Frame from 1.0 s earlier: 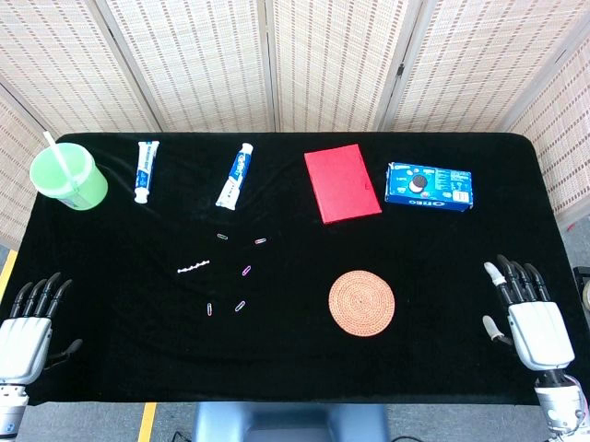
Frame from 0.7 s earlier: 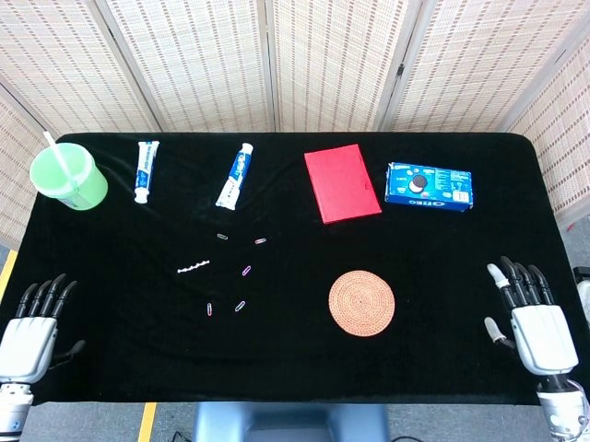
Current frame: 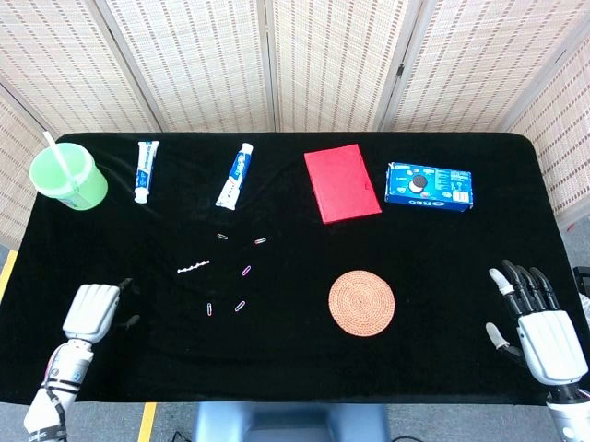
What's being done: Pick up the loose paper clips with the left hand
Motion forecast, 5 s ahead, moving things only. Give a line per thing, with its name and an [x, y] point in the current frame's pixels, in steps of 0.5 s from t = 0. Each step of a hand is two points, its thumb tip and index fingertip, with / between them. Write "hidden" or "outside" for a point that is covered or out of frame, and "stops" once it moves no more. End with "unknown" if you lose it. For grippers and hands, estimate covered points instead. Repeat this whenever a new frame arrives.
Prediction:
silver beaded magnetic rod: [194, 267] [194, 267] [194, 267] [194, 267] [194, 267] [193, 266] [190, 263] [189, 259] [204, 265] [218, 295] [218, 300]
left robot hand: [138, 318]/[131, 280] [176, 306]/[169, 271] [193, 299]/[187, 268] [205, 280]/[199, 253] [208, 270]/[203, 248] [204, 265]/[200, 248] [200, 262]/[195, 245] [198, 259]/[193, 241] [212, 262]/[207, 250] [227, 292]/[222, 281] [227, 297]/[222, 286]
right robot hand: [489, 324]/[491, 270] [492, 331]/[495, 277] [498, 336]/[502, 282] [494, 330]/[497, 276] [499, 329]/[503, 273] [502, 327]/[507, 271] [499, 325]/[505, 270] [499, 324]/[504, 269] [495, 324]/[500, 270] [507, 331]/[518, 276] [512, 334]/[524, 279]

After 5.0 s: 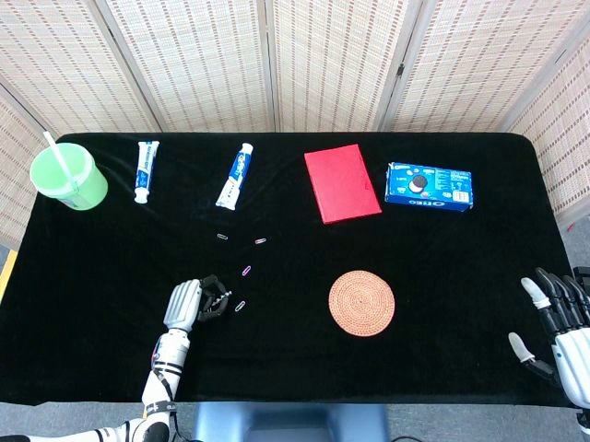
silver beaded magnetic rod: [218, 300] [216, 296] [240, 301] [245, 292] [245, 271] [254, 267] [224, 260] [186, 265] [198, 271] [202, 276] [202, 277]
pale lilac paper clip: [240, 306] [240, 306] hidden hidden hidden hidden hidden hidden hidden [194, 280] [194, 280]
purple paper clip: [246, 271] [246, 271] [246, 271] [246, 271] hidden hidden hidden hidden hidden [200, 278] [200, 278]
left robot hand: [227, 297]/[222, 286] [225, 294]/[221, 283] [249, 298]/[245, 287] [254, 290]/[251, 278] [254, 269]/[251, 257] [264, 264]/[260, 252] [233, 259]/[230, 245] [195, 264]/[191, 251] [207, 269]/[202, 256] [206, 283]/[200, 235] [155, 301]/[149, 238]
right robot hand: [512, 334]/[524, 279] [511, 331]/[523, 276] [536, 335]/[558, 280] [543, 335]/[569, 280] [546, 327]/[572, 270] [549, 322]/[576, 265] [538, 321]/[561, 264] [523, 321]/[540, 264] [525, 322]/[543, 265] [521, 322]/[537, 264] [516, 321]/[528, 264]

